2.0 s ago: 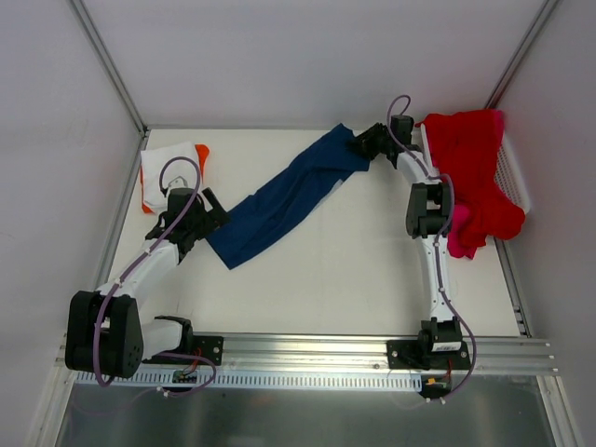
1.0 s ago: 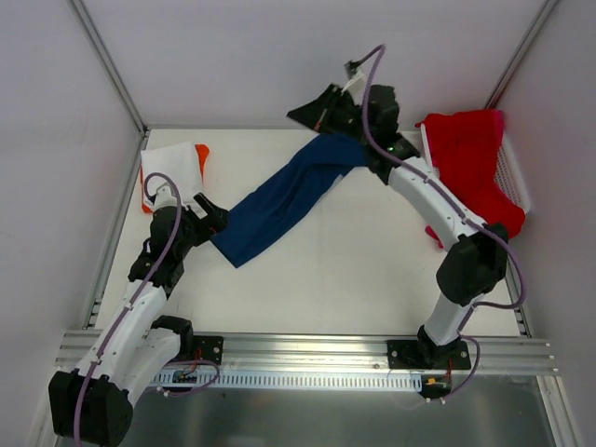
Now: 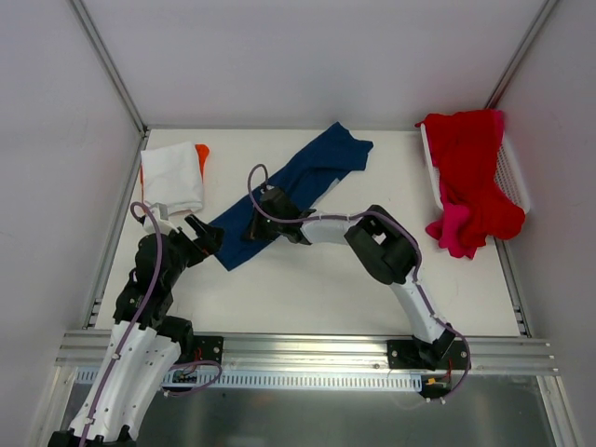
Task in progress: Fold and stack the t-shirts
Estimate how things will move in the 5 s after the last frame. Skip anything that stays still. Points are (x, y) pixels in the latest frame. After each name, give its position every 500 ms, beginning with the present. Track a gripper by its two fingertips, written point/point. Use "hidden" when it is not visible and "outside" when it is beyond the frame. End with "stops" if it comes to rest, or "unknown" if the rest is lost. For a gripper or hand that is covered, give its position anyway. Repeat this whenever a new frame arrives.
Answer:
navy blue t-shirt with cartoon print: (290, 194) (296, 208) (309, 209) (323, 209) (335, 217) stops
robot's left gripper: (195, 242)/(221, 229) (195, 244)/(220, 231) (196, 247)/(222, 234) (198, 252)/(223, 239) (201, 252)/(226, 239) (258, 281)/(283, 277) (313, 291)/(341, 291) (319, 293)/(347, 289) (317, 300)/(344, 292) (330, 298)/(344, 293) (330, 299)/(331, 299)
robot's right gripper: (243, 238)/(243, 238) (268, 257)/(268, 257) (307, 274)/(307, 274) (336, 263)/(336, 263) (344, 255)/(376, 266) (367, 273)/(402, 280) (380, 278)/(413, 289) stops

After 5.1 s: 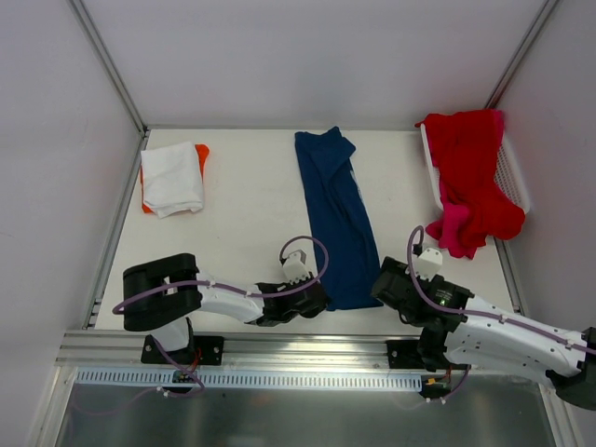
navy blue t-shirt with cartoon print: (339, 220) (330, 221) (329, 222) (329, 222) (329, 222) (329, 220) stops
robot's left gripper: (328, 299)/(329, 299) (300, 298)/(300, 298) (302, 297)/(302, 297) (302, 297)/(303, 297) (302, 297)/(302, 297) (303, 293)/(303, 293) (302, 265)/(304, 265) (290, 235)/(292, 235) (291, 253)/(313, 252) (293, 296)/(315, 291) (302, 299)/(318, 295)
robot's right gripper: (378, 282)/(410, 293) (354, 286)/(386, 295) (354, 302)/(368, 306) (352, 300)/(360, 303) (354, 302)/(354, 302) (349, 290)/(349, 290) (351, 272)/(351, 272) (354, 247)/(354, 247) (350, 246)/(350, 246) (357, 260)/(357, 260) (361, 268)/(361, 268)

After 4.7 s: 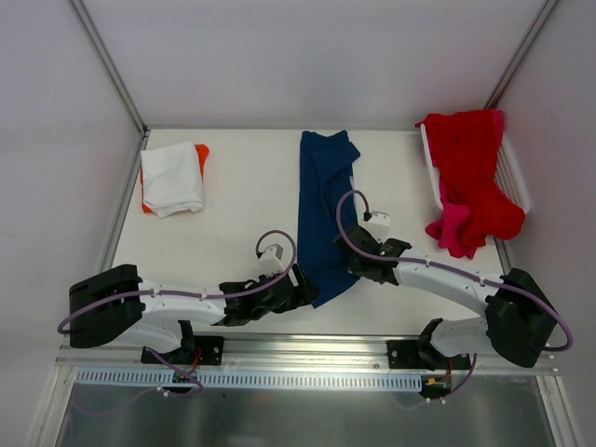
navy blue t-shirt with cartoon print: (328, 216) (328, 216) (328, 216) (328, 214) (328, 201) (325, 196) (324, 193) (323, 190) stops
robot's left gripper: (298, 296)/(319, 291) (309, 300)/(319, 298) (316, 299)/(316, 299) (313, 292)/(314, 292) (311, 262)/(311, 262) (289, 233)/(289, 233) (292, 217)/(293, 217) (295, 197)/(296, 197) (301, 200)/(301, 200) (301, 190)/(315, 189) (288, 190)/(314, 188)
robot's right gripper: (359, 264)/(359, 264) (360, 268)/(360, 268) (360, 268)/(360, 268) (360, 266)/(360, 266) (346, 238)/(346, 238) (346, 228)/(346, 228) (347, 216)/(347, 216) (340, 201)/(340, 201) (346, 203)/(346, 203) (349, 201)/(355, 202) (348, 187)/(375, 196)

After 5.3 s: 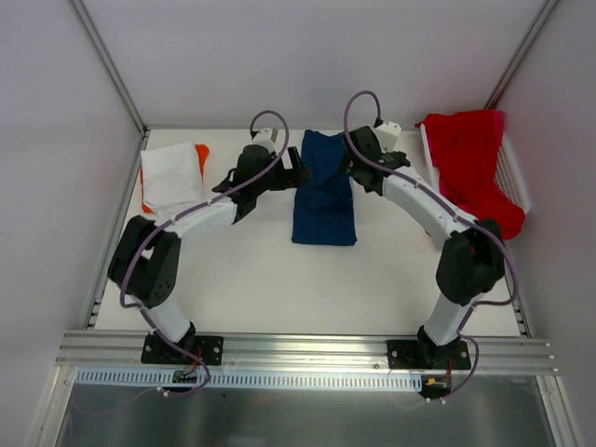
navy blue t-shirt with cartoon print: (326, 188) (326, 188) (326, 188) (326, 188) (326, 190) (327, 192) (332, 209) (333, 210) (332, 202) (332, 197) (337, 193)
robot's left gripper: (282, 175)/(309, 172) (278, 240)/(301, 235) (287, 248)/(306, 240) (292, 242)/(310, 233) (296, 239)/(308, 232) (301, 240)/(301, 239) (303, 247)/(304, 247) (302, 233)/(302, 233) (313, 196)/(314, 196) (311, 183)/(312, 182) (316, 168)/(317, 168)
robot's right gripper: (353, 167)/(383, 178) (349, 235)/(379, 245) (340, 236)/(366, 247) (329, 216)/(348, 230) (341, 232)/(341, 232) (340, 233)/(340, 233) (339, 256)/(339, 256) (352, 242)/(352, 242) (356, 210)/(356, 210) (357, 195)/(357, 195) (359, 179)/(359, 179)

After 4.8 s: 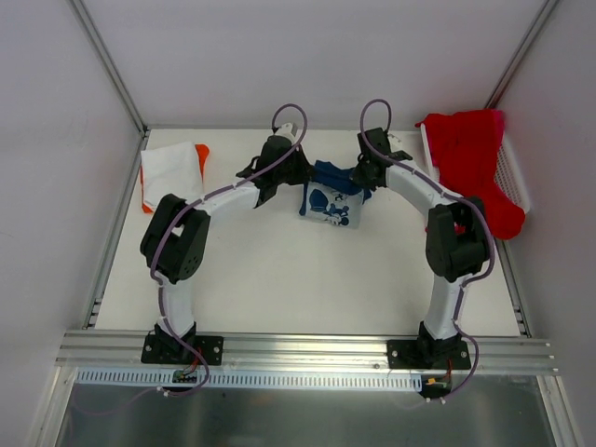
navy blue t-shirt with cartoon print: (334, 195) (341, 189) (347, 184) (348, 183) (348, 183) (350, 190) stops
robot's left gripper: (314, 171)/(314, 171) (312, 168)/(316, 168) (291, 142)/(311, 137) (280, 133)/(302, 129) (262, 179)/(285, 175) (264, 183)/(287, 178) (271, 199)/(291, 192) (312, 223)/(320, 207) (335, 220)/(349, 206) (307, 217)/(330, 204) (315, 212)/(338, 200)
robot's right gripper: (357, 183)/(357, 183) (356, 174)/(361, 178) (366, 147)/(390, 163) (365, 121)/(365, 121) (325, 177)/(325, 177) (344, 213)/(344, 213) (330, 179)/(353, 191) (408, 176)/(439, 191) (439, 206)/(470, 223) (430, 211)/(462, 228) (430, 210)/(462, 227)

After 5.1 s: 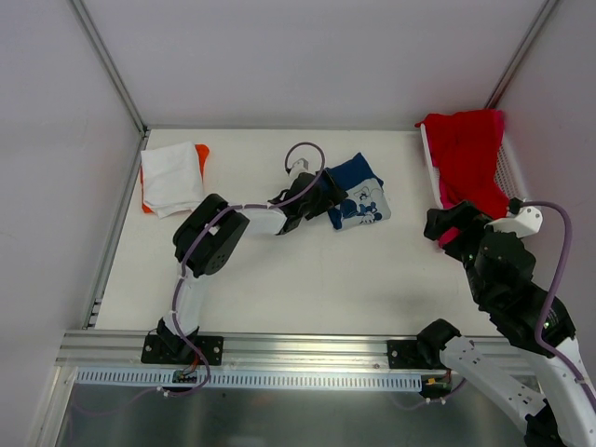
navy blue t-shirt with cartoon print: (351, 193) (355, 192) (360, 191) (311, 183) (271, 175) (236, 168) (215, 167) (204, 164) (189, 156) (186, 166) (183, 169)
robot's left gripper: (324, 208)/(346, 196) (332, 204)/(350, 193) (341, 204)/(342, 203) (297, 188)/(297, 188) (252, 169)/(252, 169) (224, 157)/(224, 157) (205, 155)/(206, 155) (192, 150)/(193, 150) (177, 143)/(178, 143) (172, 158)/(173, 158) (156, 164)/(157, 164)
robot's right gripper: (432, 210)/(465, 227) (434, 211)/(467, 229) (439, 215)/(472, 233) (431, 219)/(463, 237) (434, 222)/(464, 240) (438, 223)/(468, 240) (439, 227)/(469, 245) (431, 228)/(461, 245) (421, 226)/(452, 242) (416, 226)/(448, 240) (415, 228)/(447, 241)

